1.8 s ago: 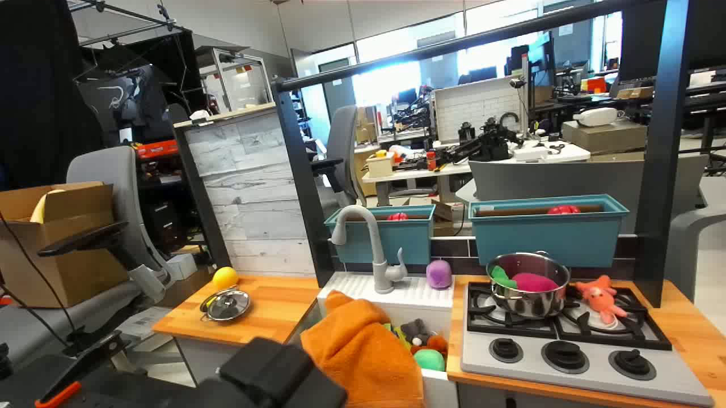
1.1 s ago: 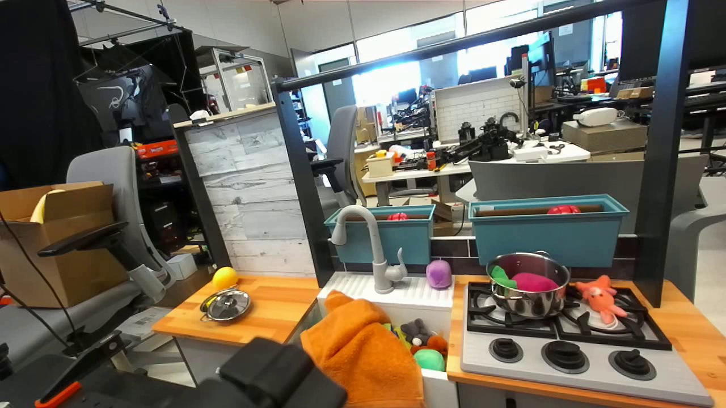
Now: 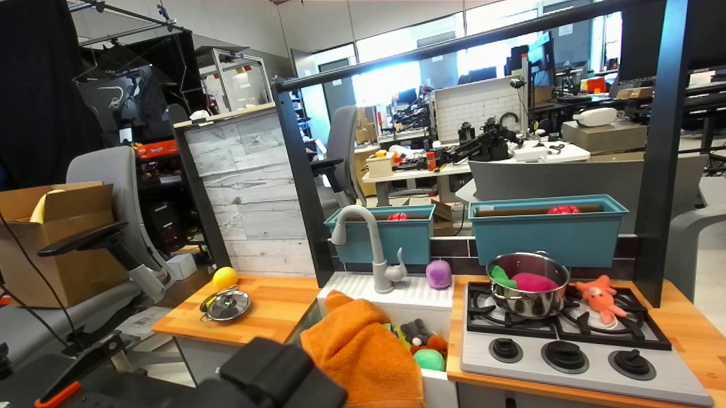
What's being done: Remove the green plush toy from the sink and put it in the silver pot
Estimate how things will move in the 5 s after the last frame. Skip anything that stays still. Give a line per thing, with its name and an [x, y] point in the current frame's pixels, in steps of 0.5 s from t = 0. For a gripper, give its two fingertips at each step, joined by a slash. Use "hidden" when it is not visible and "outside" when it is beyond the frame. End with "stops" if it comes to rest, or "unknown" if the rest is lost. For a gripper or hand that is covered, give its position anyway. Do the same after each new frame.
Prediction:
gripper: outside outside outside [140, 70]/[120, 63] [215, 96]/[193, 86] [255, 142]/[234, 122] [308, 188]/[288, 159] [365, 216]/[343, 184] [391, 255]/[375, 222] [413, 269]/[405, 237] [426, 303]/[417, 271]

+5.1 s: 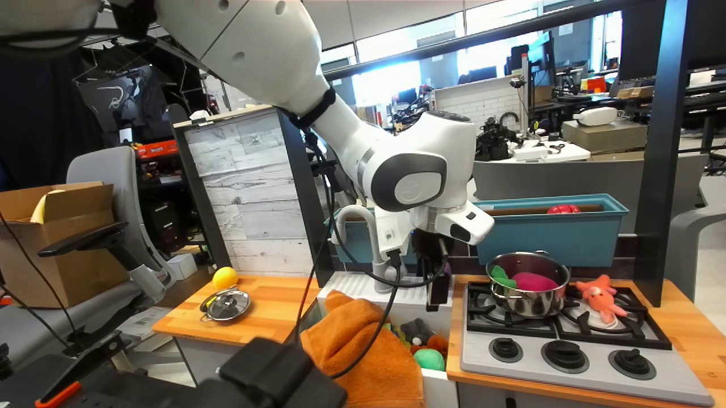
gripper: [431, 310]/[421, 279] [410, 338]/[401, 312] [393, 324]/[393, 300] [419, 331]/[425, 306] [436, 356]/[444, 331] [414, 369]/[421, 342] [401, 371]/[407, 346] [419, 351]/[420, 341] [425, 336]/[425, 335] [425, 348]/[426, 333] [420, 363]/[425, 336]

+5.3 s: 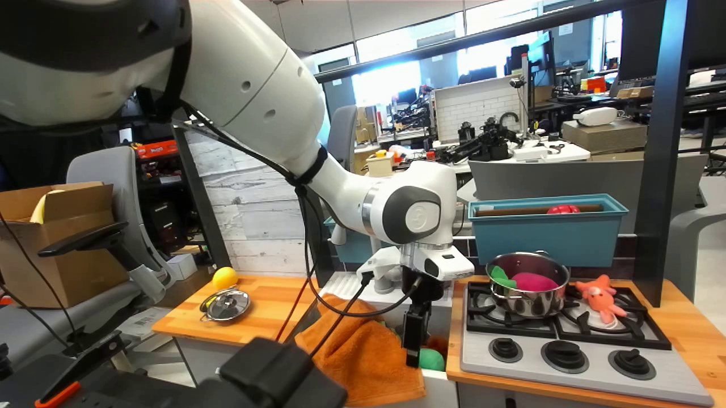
green plush ball: [428, 363] [428, 363] [428, 363] [428, 363] [429, 363] [430, 363] [429, 363] [429, 363] [427, 364] [426, 364] [411, 326]
gripper: [414, 366]/[421, 340] [425, 360]/[435, 335] [432, 363]/[442, 337] [411, 372]/[423, 350] [426, 363]/[435, 339] [437, 356]/[445, 331] [429, 357]/[437, 332] [427, 356]/[435, 332] [422, 360]/[425, 350] [421, 356]/[421, 355] [419, 334]/[419, 333]

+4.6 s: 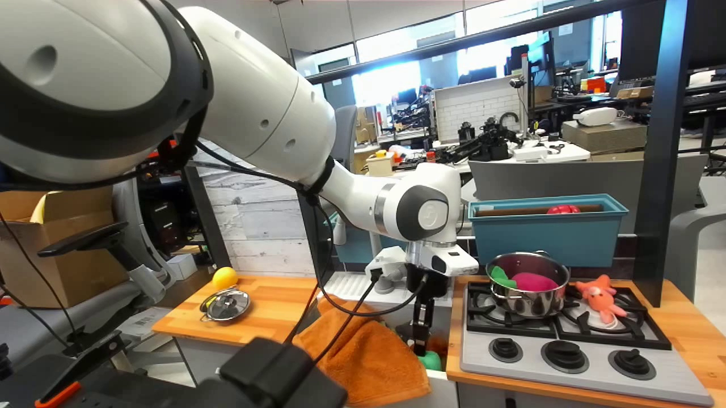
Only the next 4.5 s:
green plush ball: [425, 364] [408, 317] [398, 269] [420, 229] [460, 214] [499, 220] [543, 269] [544, 228] [539, 243] [528, 257]
gripper: [420, 355]/[421, 355] [417, 323]/[416, 322] [392, 257]/[392, 256] [413, 223]/[413, 222] [450, 201]/[450, 201] [487, 213]/[487, 213] [530, 264]/[530, 263] [531, 217]/[532, 216] [519, 219]/[522, 215] [505, 221]/[521, 196]

